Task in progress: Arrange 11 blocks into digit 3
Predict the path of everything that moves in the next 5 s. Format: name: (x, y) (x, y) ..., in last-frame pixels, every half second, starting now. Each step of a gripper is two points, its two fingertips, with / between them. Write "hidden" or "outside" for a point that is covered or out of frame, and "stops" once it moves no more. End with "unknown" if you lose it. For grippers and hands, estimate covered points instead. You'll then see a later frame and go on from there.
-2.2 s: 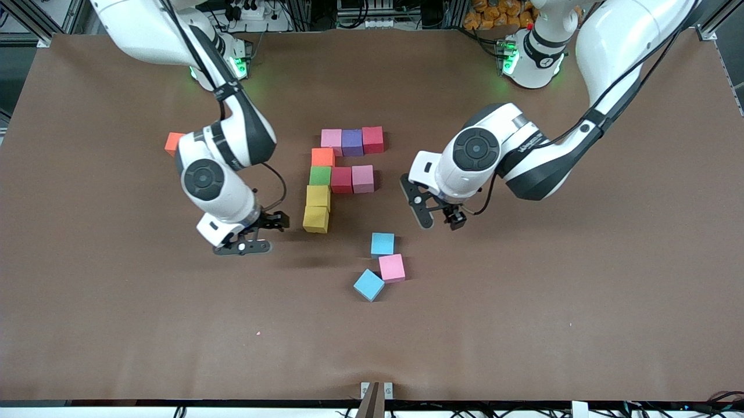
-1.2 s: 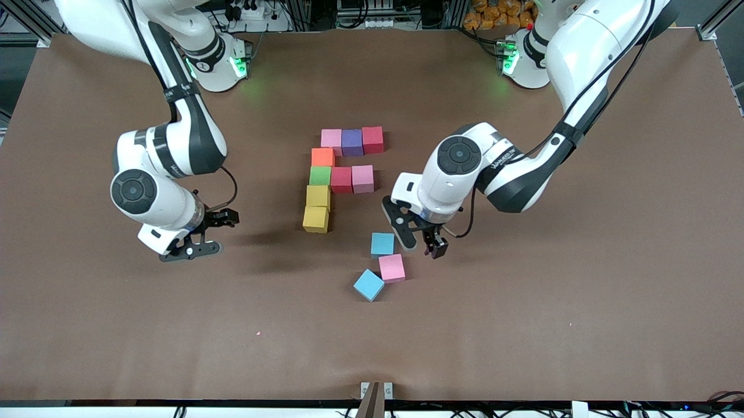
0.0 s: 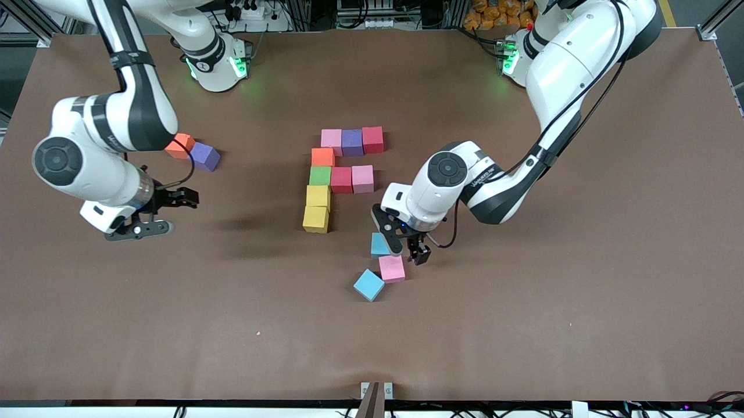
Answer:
robot's left gripper: (395, 230)/(410, 259) (375, 214)/(381, 244) (378, 217)/(375, 246) (378, 229)/(373, 259) (378, 236)/(375, 265) (378, 235)/(375, 264) (378, 234)/(374, 263) (376, 231)/(374, 260) (378, 227)/(374, 257) (379, 227)/(374, 256) (385, 231)/(381, 260)
robot's right gripper: (156, 210)/(192, 204) (129, 196)/(166, 190) (114, 186)/(152, 179) (81, 157)/(123, 151) (28, 144)/(76, 141) (9, 143)/(61, 138) (12, 149)/(63, 143) (12, 150)/(63, 144) (11, 153)/(63, 147) (17, 156)/(68, 148) (17, 156)/(69, 148)

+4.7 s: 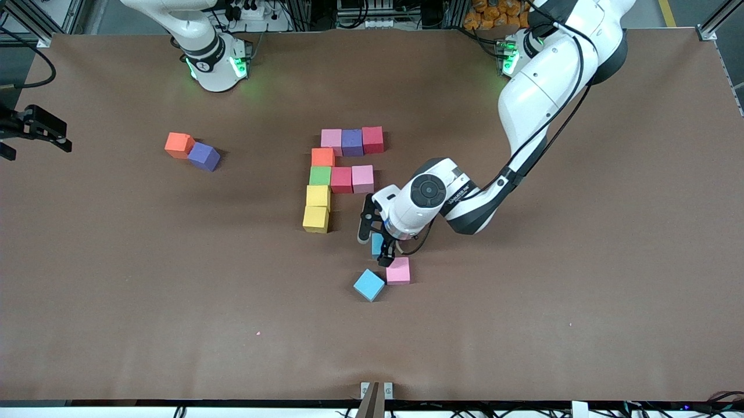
light blue cube: (382, 244) (382, 244) (381, 244) (380, 244) (369, 237) (351, 223) (342, 224) (341, 227) (339, 224) stops
robot's left gripper: (385, 230)/(380, 260) (385, 230)/(381, 259) (386, 231)/(382, 258) (383, 237)/(381, 254) (374, 231)/(374, 247) (351, 212)/(351, 229) (343, 217)/(343, 233) (343, 222)/(342, 238) (340, 218)/(338, 234) stops

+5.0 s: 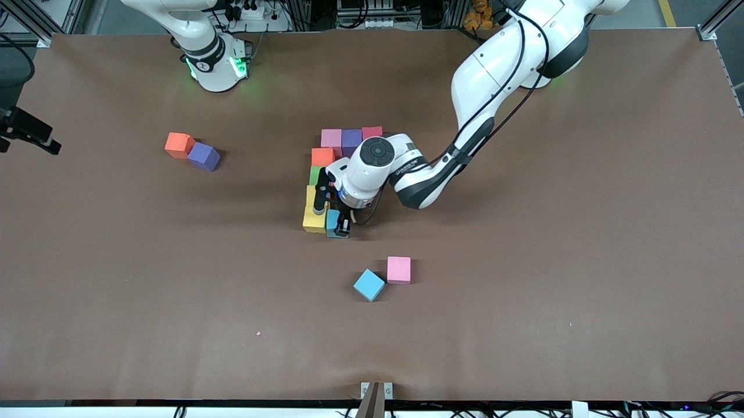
robot's left gripper: (339, 216)/(337, 232) (339, 215)/(337, 232) (338, 213)/(336, 231) (338, 212)/(336, 232) (339, 208)/(336, 235) (344, 210)/(343, 239) (374, 225)/(379, 257) (406, 250)/(417, 283) (424, 262)/(430, 296) (411, 254)/(414, 286) (398, 248)/(399, 279)

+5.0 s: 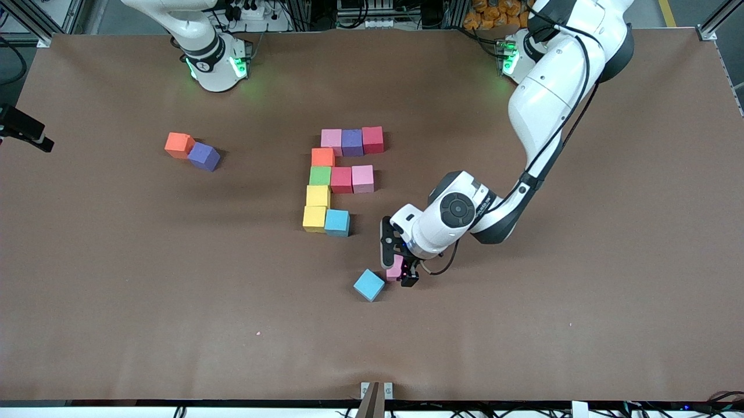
pink cube: (398, 268) (396, 267) (384, 259) (363, 242) (357, 236) (358, 232) (356, 226) stops
robot's left gripper: (398, 249)/(400, 279) (397, 256)/(398, 276) (385, 249)/(385, 267) (359, 228)/(357, 245) (360, 226)/(358, 243) (360, 223)/(359, 240) (358, 217)/(357, 234) (360, 216)/(358, 233) stops

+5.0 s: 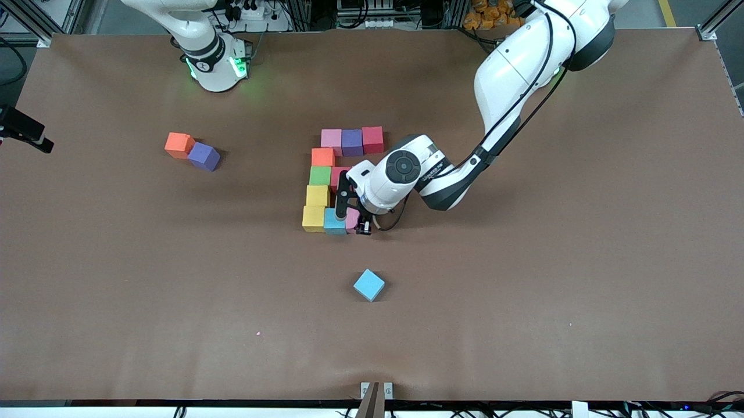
robot's left gripper: (358, 211)/(357, 228) (358, 211)/(357, 228) (360, 211)/(358, 231) (361, 206)/(359, 235) (365, 195)/(368, 226) (403, 183)/(419, 217) (427, 165)/(465, 190) (479, 157)/(527, 168) (584, 154)/(634, 155) (634, 140)/(681, 137) (655, 135)/(704, 133)

